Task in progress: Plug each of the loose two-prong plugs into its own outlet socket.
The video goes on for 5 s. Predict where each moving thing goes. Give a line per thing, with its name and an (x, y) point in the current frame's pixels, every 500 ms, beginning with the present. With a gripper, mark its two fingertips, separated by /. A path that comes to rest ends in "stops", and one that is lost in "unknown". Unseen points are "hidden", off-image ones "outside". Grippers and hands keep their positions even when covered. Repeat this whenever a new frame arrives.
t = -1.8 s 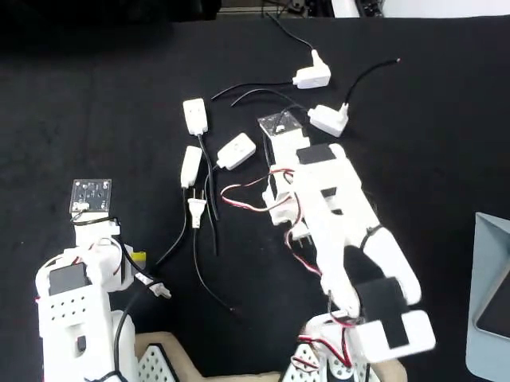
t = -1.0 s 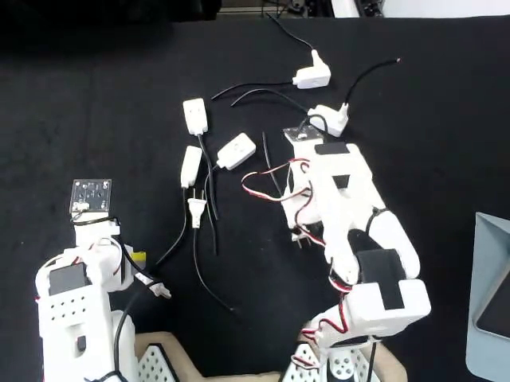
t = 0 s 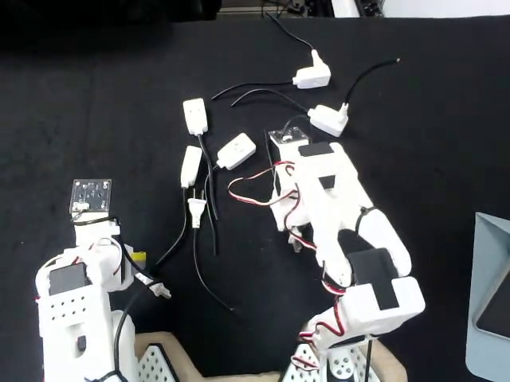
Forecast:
white two-prong plug with black cord: (294, 230) (292, 211) (291, 192) (291, 173) (293, 153) (296, 149) (286, 155) stops
white outlet socket with black cord: (190, 167) (190, 167) (190, 167) (190, 167) (190, 167) (190, 167) (164, 163) (164, 163) (165, 164) (162, 172) (152, 194)
white two-prong plug with black cord: (153, 286) (153, 286) (153, 286) (153, 286) (153, 286) (153, 286) (153, 286) (153, 286) (153, 286) (152, 290) (149, 299)
left gripper: (143, 257)/(131, 259) (139, 242)/(127, 244) (134, 228)/(122, 229) (152, 206)/(138, 206) (184, 179)/(169, 177) (196, 169)/(182, 169) (156, 149)/(144, 149) (178, 159)/(151, 157) (184, 166)/(156, 161) (176, 179)/(154, 170) (164, 207)/(141, 191)
right gripper: (287, 230)/(302, 227) (285, 212)/(301, 209) (284, 194)/(299, 191) (284, 175)/(299, 175) (285, 158)/(300, 161) (287, 154)/(303, 158) (278, 162)/(294, 164) stops

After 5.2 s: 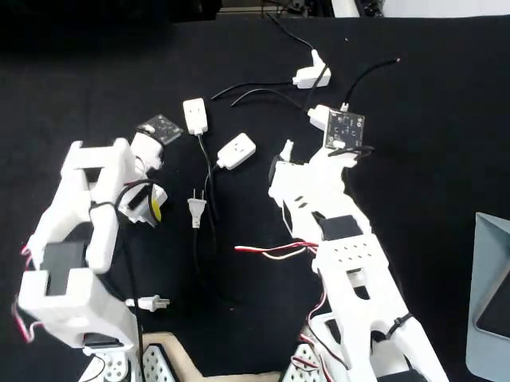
white two-prong plug with black cord: (285, 155) (244, 177) (200, 213) (203, 210) (205, 207) (207, 208) (211, 209) (211, 200) (203, 185) (171, 185) (162, 189)
white outlet socket with black cord: (147, 202) (140, 198) (130, 189) (131, 191) (132, 193) (134, 195) (147, 201) (162, 208) stops
left gripper: (159, 218)/(136, 200) (150, 186)/(135, 182) (159, 182)/(143, 180) (149, 186)/(135, 184) (140, 189)/(126, 189) (131, 188)/(118, 188) (139, 189)/(126, 188) (148, 192)/(135, 190) (131, 193)/(120, 191) (128, 198)/(115, 198) (127, 199)/(115, 198)
right gripper: (277, 162)/(293, 164) (238, 189)/(254, 185) (198, 228)/(212, 220) (199, 225)/(213, 216) (200, 222)/(214, 213) (202, 223)/(216, 214) (205, 223)/(220, 215) (205, 216)/(220, 208) (198, 205)/(213, 197) (168, 201)/(181, 192) (159, 202)/(171, 193)

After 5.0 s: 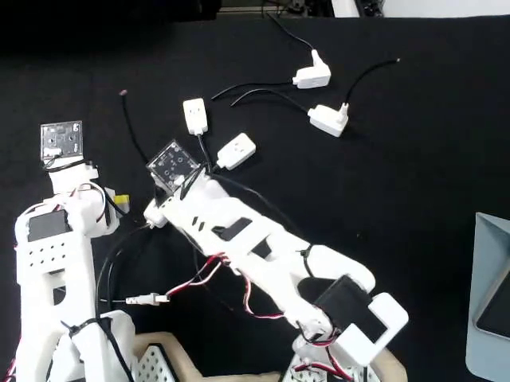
white two-prong plug with black cord: (162, 189) (161, 189) (159, 187) (165, 190) (165, 190) (167, 191) (168, 192) (170, 193) (174, 189) (170, 180) (166, 174)
left gripper: (127, 199)/(115, 198) (127, 199)/(115, 198) (127, 200)/(115, 199) (127, 200)/(115, 199) (147, 174)/(133, 176) (150, 176)/(137, 175) (158, 170)/(146, 169) (160, 172)/(148, 169) (163, 171)/(151, 169) (144, 187)/(132, 186) (123, 200)/(110, 200)
right gripper: (159, 202)/(171, 193) (157, 201)/(170, 192) (155, 200)/(168, 190) (160, 203)/(173, 193) (160, 203)/(173, 193) (163, 204)/(175, 194) (164, 204)/(177, 194) (165, 202)/(178, 193) (171, 192)/(184, 193) (175, 174)/(191, 191) (171, 161)/(191, 188)

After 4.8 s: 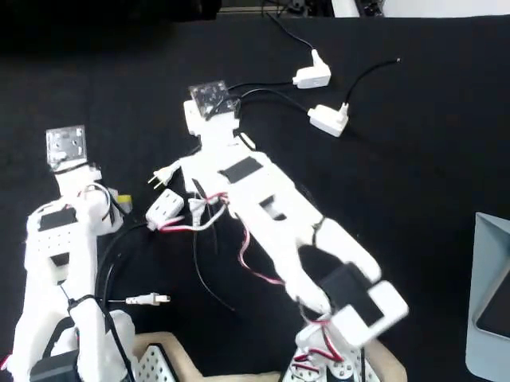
white two-prong plug with black cord: (166, 174) (166, 174) (166, 174) (166, 174) hidden hidden hidden hidden (185, 201) (183, 202) (175, 195)
left gripper: (130, 199)/(117, 198) (112, 200)/(100, 202) (102, 202)/(89, 204) (104, 201)/(91, 203) (108, 197)/(95, 199) (112, 193)/(99, 195) (110, 175)/(95, 177) (121, 155)/(105, 157) (155, 151)/(137, 152) (160, 162)/(142, 166) (130, 166)/(112, 176)
right gripper: (178, 162)/(196, 190) (162, 160)/(183, 184) (153, 161)/(173, 180) (155, 161)/(170, 172) (153, 150)/(168, 154) (151, 140)/(165, 136) (162, 153)/(176, 147) (174, 185)/(188, 177) (176, 219)/(192, 208) (173, 218)/(188, 208) (170, 209)/(184, 199)

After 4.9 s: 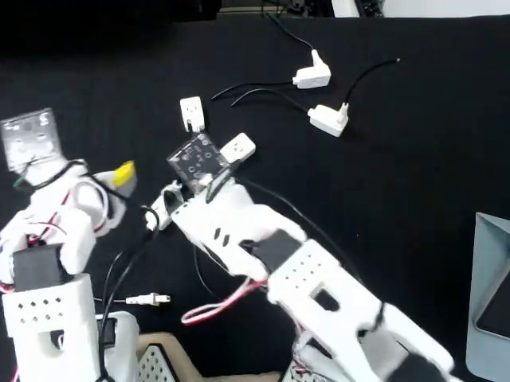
white two-prong plug with black cord: (175, 196) (174, 194) (171, 192) (166, 192) (167, 200) (179, 176) (192, 153) (300, 108) (336, 122) (339, 127) (339, 127)
white outlet socket with black cord: (164, 209) (164, 209) (164, 209) (163, 210) (163, 213) (173, 190) (182, 167) (277, 117) (317, 131) (322, 137) (322, 137)
left gripper: (132, 165)/(114, 174) (123, 173)/(106, 181) (115, 179)/(100, 187) (114, 179)/(99, 187) (114, 179)/(99, 187) (114, 179)/(99, 187) (114, 179)/(99, 187) (114, 179)/(99, 187) (134, 185)/(118, 191) (117, 194)/(102, 198) (88, 206)/(73, 208)
right gripper: (171, 210)/(184, 200) (169, 204)/(182, 195) (166, 199)/(178, 190) (161, 201)/(174, 192) (162, 207)/(175, 198) (175, 185)/(188, 177) (188, 164)/(201, 155) (291, 116)/(306, 114) (331, 113)/(346, 109) (263, 168)/(279, 160) (181, 239)/(195, 226)

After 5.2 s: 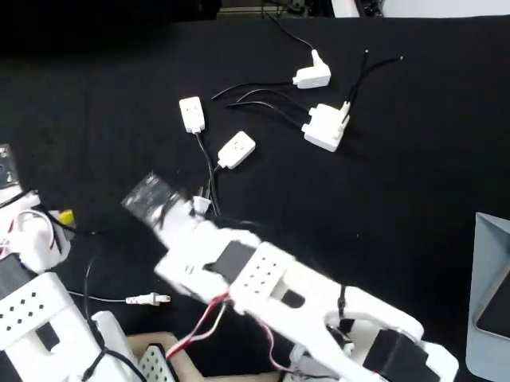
white two-prong plug with black cord: (147, 300) (147, 300) (147, 300) (149, 301) (152, 305) (156, 312) (159, 300) (191, 248) (246, 223) (258, 234) (258, 234)
left gripper: (72, 214)/(58, 216) (69, 232)/(56, 232) (68, 232)/(54, 233) (57, 242)/(43, 242) (53, 245)/(40, 245) (55, 244)/(41, 244) (55, 244)/(41, 244) (56, 244)/(42, 244) (69, 243)/(54, 243) (85, 241)/(71, 241) (87, 243)/(73, 242)
right gripper: (160, 271)/(172, 255) (147, 310)/(155, 289) (143, 312)/(150, 290) (143, 312)/(150, 291) (146, 315)/(151, 296) (150, 320)/(153, 304) (153, 308)/(156, 293) (183, 253)/(190, 239) (237, 228)/(247, 214) (246, 243)/(259, 223) (241, 247)/(256, 224)

